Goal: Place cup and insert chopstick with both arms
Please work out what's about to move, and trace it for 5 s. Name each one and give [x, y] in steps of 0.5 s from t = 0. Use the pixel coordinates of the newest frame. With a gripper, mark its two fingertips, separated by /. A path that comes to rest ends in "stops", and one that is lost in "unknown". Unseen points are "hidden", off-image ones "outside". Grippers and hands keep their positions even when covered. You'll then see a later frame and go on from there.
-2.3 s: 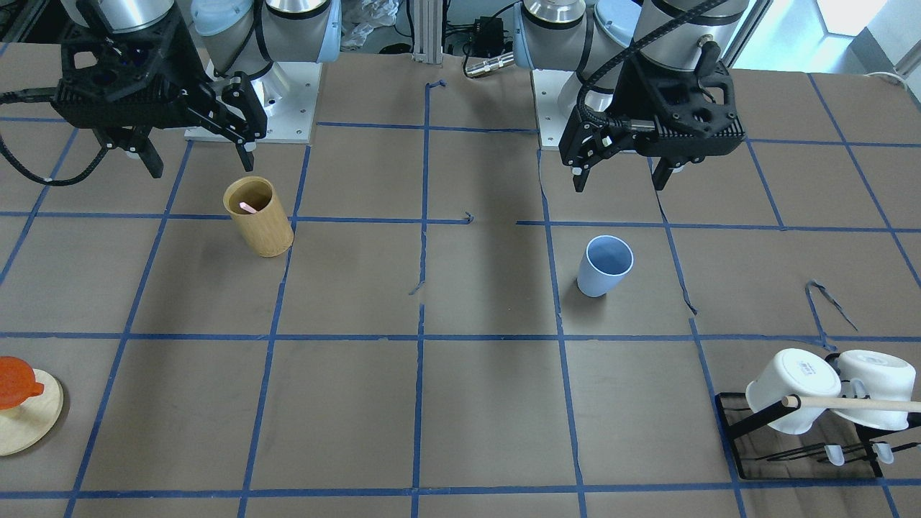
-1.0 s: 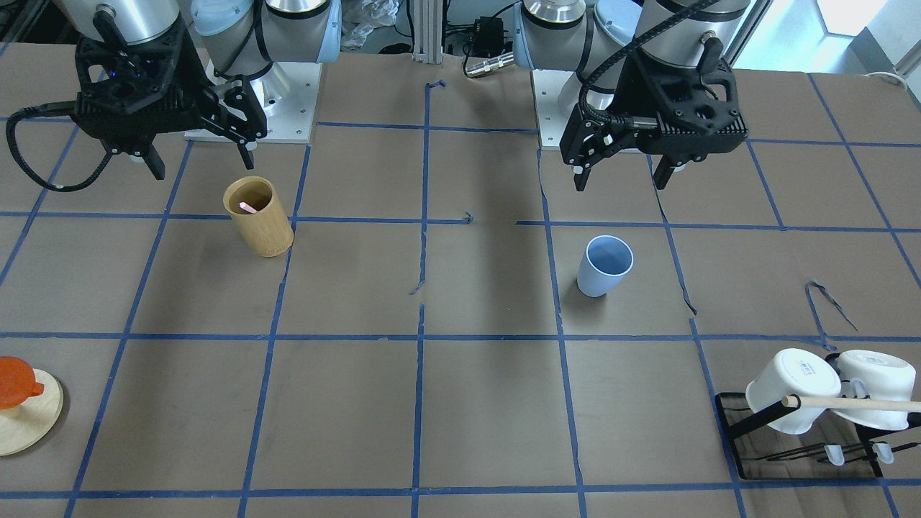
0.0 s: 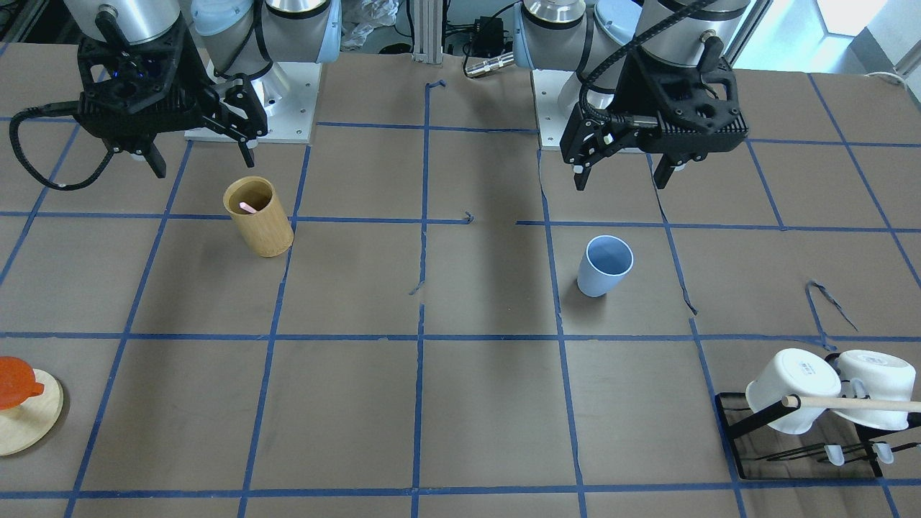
light blue cup: [604, 266] [604, 266] [604, 266] [604, 266] [604, 266] [599, 266] [533, 268] [467, 269] [446, 263] [431, 256] [416, 248]
robot's left gripper: [653, 183]/[582, 185] [652, 184]/[581, 185] [628, 205]/[566, 205] [613, 234]/[562, 230] [599, 245]/[567, 241] [586, 250]/[583, 250] [555, 264]/[553, 264] [452, 254]/[449, 254] [410, 232]/[407, 233] [424, 233]/[391, 236] [472, 216]/[412, 217]
robot's right gripper: [249, 164]/[167, 173] [250, 166]/[170, 176] [266, 175]/[197, 185] [270, 194]/[207, 202] [276, 201]/[217, 211] [275, 203]/[224, 213] [253, 211]/[243, 213] [247, 212]/[241, 213] [236, 199]/[230, 200] [224, 183]/[217, 184] [239, 193]/[231, 195]

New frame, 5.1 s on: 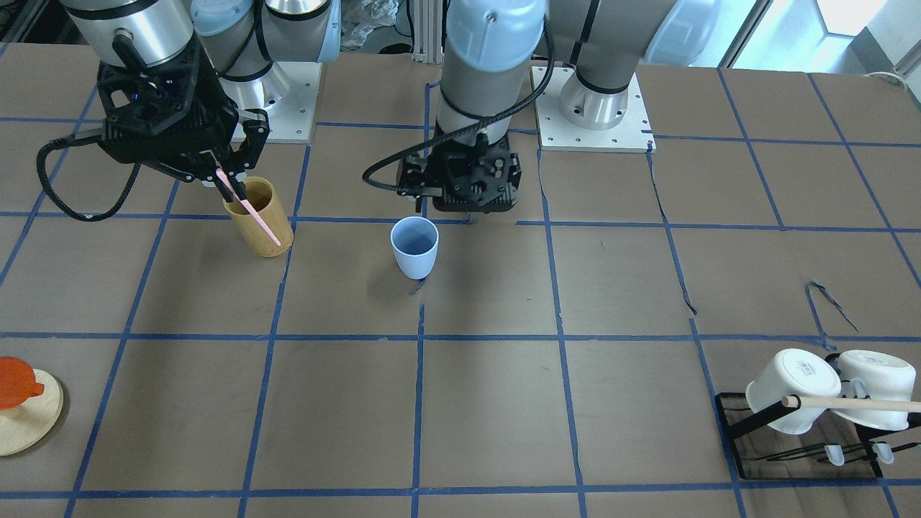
pink chopstick: [249, 209] [309, 204] [370, 199] [415, 201] [416, 223] [417, 244] [418, 255] stops
robot's left gripper: [483, 209]/[422, 208] [603, 175]/[536, 170] [636, 171]/[567, 167] stops
robot's right gripper: [242, 194]/[235, 196] [324, 180]/[317, 181] [403, 175]/[397, 176] [416, 189]/[410, 190] [413, 215]/[408, 216] [411, 216]/[405, 218] [427, 212]/[388, 221] [365, 206]/[314, 213] [288, 181]/[226, 184] [282, 161]/[205, 165] [281, 158]/[202, 162]

